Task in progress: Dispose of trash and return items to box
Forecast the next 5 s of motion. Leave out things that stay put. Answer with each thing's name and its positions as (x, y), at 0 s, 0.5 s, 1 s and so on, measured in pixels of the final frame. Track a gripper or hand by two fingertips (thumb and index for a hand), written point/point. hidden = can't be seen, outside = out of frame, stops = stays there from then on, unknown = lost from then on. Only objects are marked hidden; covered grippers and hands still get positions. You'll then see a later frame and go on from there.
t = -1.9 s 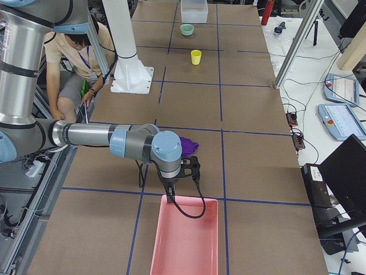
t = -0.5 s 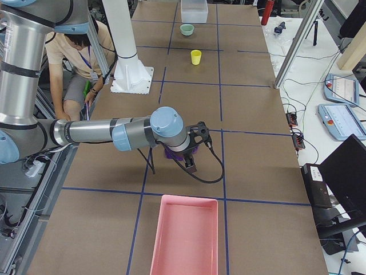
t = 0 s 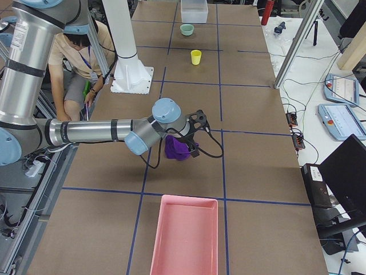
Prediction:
purple cloth: (180, 148) (180, 148) (180, 148) (180, 152) (183, 158) (186, 171) (190, 199) (193, 226) (194, 235) stops
yellow cup: (196, 57) (196, 57) (196, 57) (196, 57) (196, 57) (196, 57) (196, 57) (196, 57) (196, 57) (196, 57) (200, 43)
left gripper: (196, 157)/(194, 155) (189, 149)/(189, 147) (182, 143)/(184, 141) (179, 147)/(180, 146) (184, 152)/(185, 151) (191, 166)/(192, 164) (196, 193)/(196, 191) (201, 220)/(200, 218) (202, 230)/(202, 227) stops
right gripper: outside outside outside outside outside outside outside (211, 39)/(213, 38) (206, 44)/(207, 42) (198, 51)/(199, 50) (200, 39)/(201, 38)

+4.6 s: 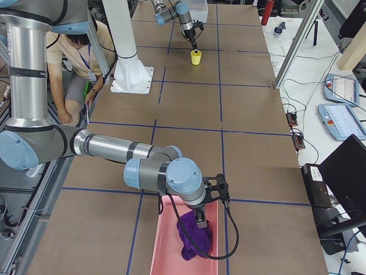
yellow cup: (196, 57) (202, 38) (208, 19) (212, 5) hidden hidden (190, 12) stops
left gripper: (202, 228)/(202, 225) (201, 228)/(201, 225) (200, 228)/(199, 225) (199, 228)/(198, 225) (199, 228)/(198, 225) (198, 228)/(197, 226) (196, 229)/(195, 226) stops
right gripper: (196, 53)/(197, 52) (201, 34)/(203, 33) (207, 15)/(208, 14) (211, 1)/(213, 0) outside outside (193, 7)/(194, 6) (194, 11)/(195, 9) (195, 15)/(197, 13) (196, 19)/(199, 17) (195, 23)/(198, 21)
hand on the left: (72, 119)/(69, 123) (72, 119)/(68, 123) (72, 119)/(68, 123) (72, 119)/(68, 124) (72, 118)/(69, 123) (74, 117)/(70, 122) (76, 117)/(72, 122) (72, 113)/(70, 118) (67, 109)/(67, 112) (61, 104)/(64, 107) (59, 87)/(60, 89)

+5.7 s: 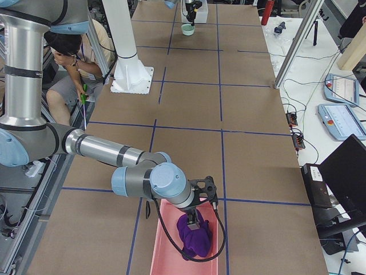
pale green bowl: (188, 29) (187, 29) (191, 16) (195, 2) (197, 0) (197, 3) (197, 7) (197, 10) stops
left gripper: (194, 230)/(194, 227) (194, 230)/(194, 227) (194, 229)/(194, 227) (194, 229)/(194, 226) (195, 229)/(194, 226) (197, 226)/(197, 223) (199, 223)/(199, 219) (201, 220)/(201, 215) (200, 211)/(200, 207) (195, 208)/(195, 204) (191, 205)/(192, 201)
hand on the left: (59, 56)/(54, 55) (65, 58)/(59, 58) (67, 58)/(60, 58) (68, 58)/(62, 58) (68, 57)/(62, 57) (68, 57)/(61, 56) (67, 57)/(61, 56) (67, 57)/(61, 56) (69, 56)/(62, 56) stops

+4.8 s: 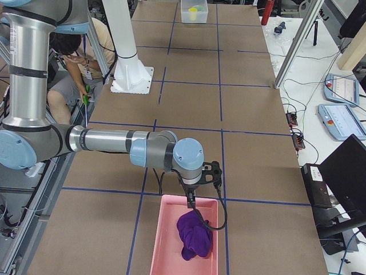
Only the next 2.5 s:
left gripper: (191, 208)/(192, 204) (191, 201)/(192, 197) (192, 195)/(193, 191) stops
hand on the left: (69, 56)/(62, 56) (72, 54)/(64, 54) (74, 52)/(66, 53) (75, 51)/(66, 52) (74, 50)/(65, 52) (66, 53)/(56, 52)

